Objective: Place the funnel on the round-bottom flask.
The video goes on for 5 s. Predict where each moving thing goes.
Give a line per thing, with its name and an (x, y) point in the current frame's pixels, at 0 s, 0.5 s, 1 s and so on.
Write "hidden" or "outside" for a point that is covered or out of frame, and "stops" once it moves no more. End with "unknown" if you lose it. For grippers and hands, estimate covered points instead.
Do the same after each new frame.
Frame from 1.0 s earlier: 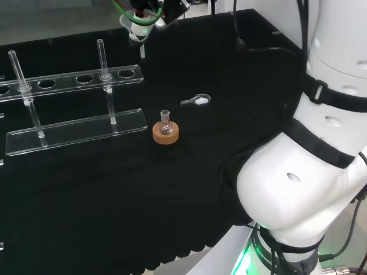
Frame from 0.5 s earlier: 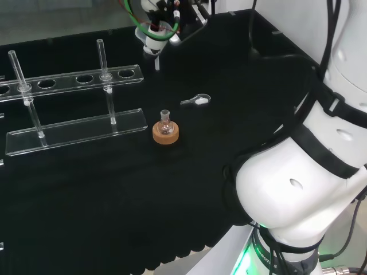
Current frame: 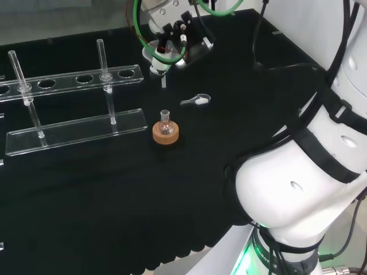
translucent plastic funnel: (159, 63) (157, 77) (159, 82) (161, 85) (161, 89) (162, 94) (163, 97) (163, 102) (165, 103) (163, 104) (162, 104)
robot's hand: (162, 59) (160, 74) (163, 79) (163, 83) (161, 87) (165, 91) (165, 92) (166, 98) (168, 99) (165, 100) (163, 101)

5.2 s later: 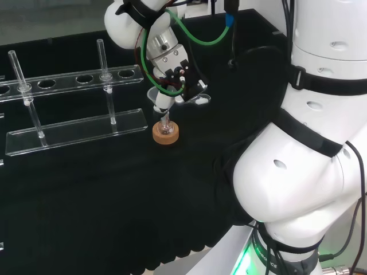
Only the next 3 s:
robot's hand: (163, 101) (164, 100) (164, 100) (173, 100) (170, 98) (170, 97) (164, 91)

